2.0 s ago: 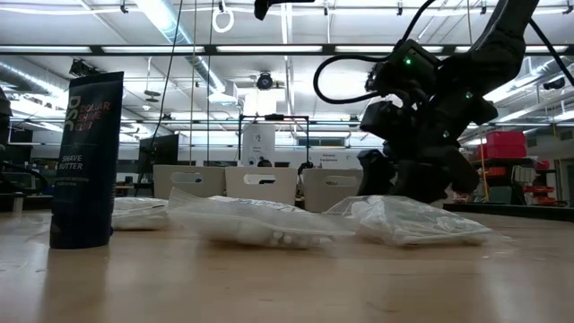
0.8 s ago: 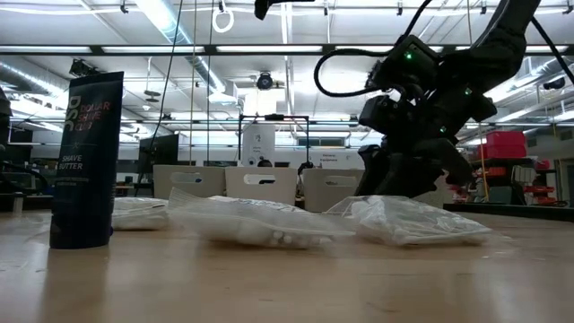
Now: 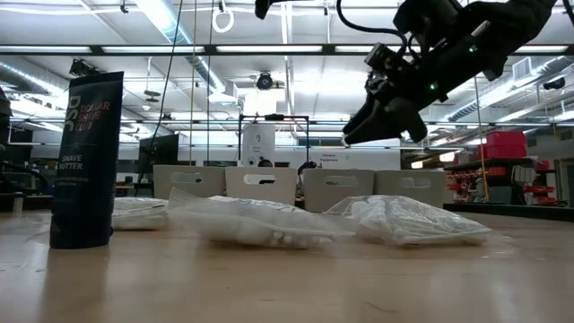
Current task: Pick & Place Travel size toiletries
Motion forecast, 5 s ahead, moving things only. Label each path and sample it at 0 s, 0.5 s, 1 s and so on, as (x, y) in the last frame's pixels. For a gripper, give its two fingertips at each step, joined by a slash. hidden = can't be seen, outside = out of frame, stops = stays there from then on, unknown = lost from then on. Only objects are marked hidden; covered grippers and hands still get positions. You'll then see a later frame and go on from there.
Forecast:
robot's right gripper: (348, 140)/(345, 131) (361, 142)/(362, 128) (382, 159)/(383, 145) (388, 164)/(389, 149) (387, 167)/(389, 145) (377, 128)/(382, 112) (357, 103)/(361, 106) (363, 83)/(359, 101) (380, 119)/(370, 135) (394, 162)/(378, 174) (413, 183)/(389, 199)

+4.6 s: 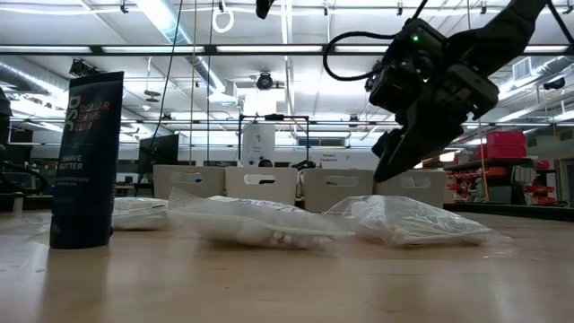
clear plastic Vanity Pack bag: (411, 221) (411, 221) (411, 221) (411, 221) (412, 221) (416, 222) (420, 222) (424, 222) (410, 205) (396, 159) (384, 106)
robot's right gripper: (394, 166)/(378, 178) (416, 185)/(392, 201) (415, 199)/(393, 211) (416, 201)/(395, 213) (420, 205)/(401, 215) (431, 208)/(414, 216) (432, 211)/(424, 215) (437, 211)/(437, 212) (434, 173)/(434, 174) (431, 121)/(431, 121) (393, 64)/(393, 64)

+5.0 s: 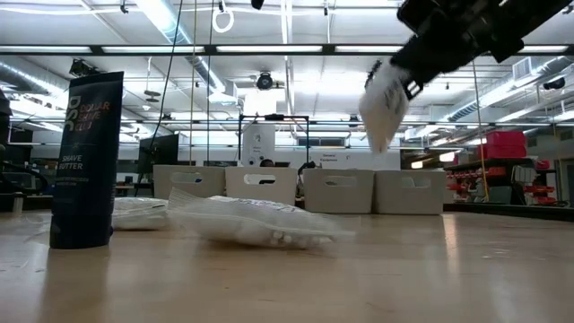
clear plastic Vanity Pack bag: (384, 106) (363, 85) (341, 63) (341, 47) (342, 36) (342, 34) (343, 39) (345, 39) (345, 38) (345, 38) (342, 42)
robot's left gripper: outside outside outside outside outside (301, 17)/(311, 2) (311, 31)/(321, 22) (313, 29)/(318, 24) (315, 27)/(316, 26) (315, 26)/(316, 26) (313, 30)/(313, 29)
robot's right gripper: (393, 64)/(393, 64) (358, 17)/(358, 17) (349, 25)/(349, 25) (350, 19)/(350, 19) (354, 8)/(354, 8) (355, 6)/(355, 6) (353, 13)/(353, 13) (353, 12)/(353, 12) (353, 12)/(353, 12) (353, 12)/(353, 12) (354, 7)/(352, 16)

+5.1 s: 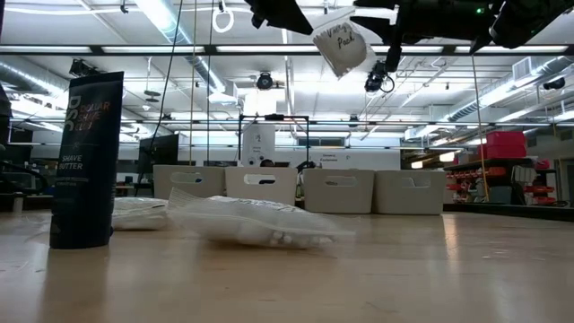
clear plastic Vanity Pack bag: (341, 44) (319, 72) (299, 89) (280, 114) (273, 139) (270, 154) (264, 172) (261, 183) stops
robot's left gripper: (311, 32)/(311, 32) (295, 56)/(295, 56) (275, 78)/(276, 77) (264, 92)/(264, 92) (255, 124)/(256, 124) (255, 125)/(256, 125) (251, 126)/(261, 123) (259, 118)/(269, 112) (272, 103)/(278, 97) (260, 57)/(261, 48) (240, 47)/(239, 37)
robot's right gripper: (354, 4)/(351, 19) (355, 0)/(351, 23) (355, 3)/(351, 22) (354, 4)/(351, 22) (352, 13)/(350, 30) (351, 19)/(350, 36) (351, 19)/(350, 35) (351, 19)/(350, 35) (350, 19)/(349, 36) (349, 25)/(349, 42) outside

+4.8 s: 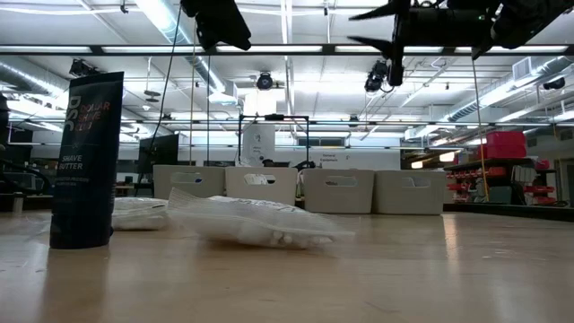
robot's left gripper: (249, 49)/(249, 39) (232, 35)/(228, 23) (223, 27)/(218, 14) (225, 26)/(220, 13) (226, 25)/(221, 12) (207, 6)/outside outside outside (128, 23)/outside (116, 48)/(50, 11) (113, 97)/(47, 75)
robot's right gripper: (350, 20)/(349, 37) outside outside outside outside (384, 11)/(381, 18) (384, 11)/(381, 18) (384, 11)/(381, 18) (385, 18)/(383, 25) (383, 33)/(381, 39) (383, 37)/(382, 43)

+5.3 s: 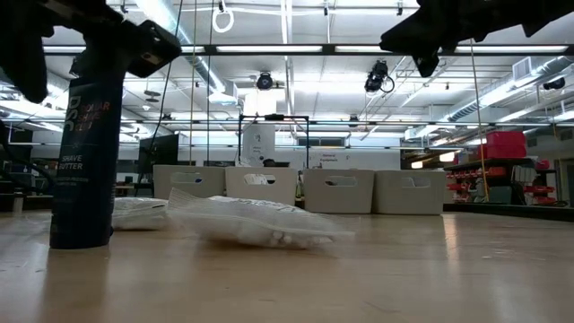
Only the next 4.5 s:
dark shave butter tube: (87, 161) (87, 161) (87, 161) (86, 161) (86, 161) (86, 161) (102, 151) (129, 134) (173, 111) (242, 81)
robot's left gripper: (106, 117)/(40, 100) (82, 121)/(35, 109) (77, 119)/(46, 112) (80, 117)/(51, 110) (76, 112)/(63, 109) (75, 111)/(69, 109) (85, 102)/(83, 102) (113, 89)/(112, 89) (153, 74)/(153, 73) (224, 55)/(224, 55)

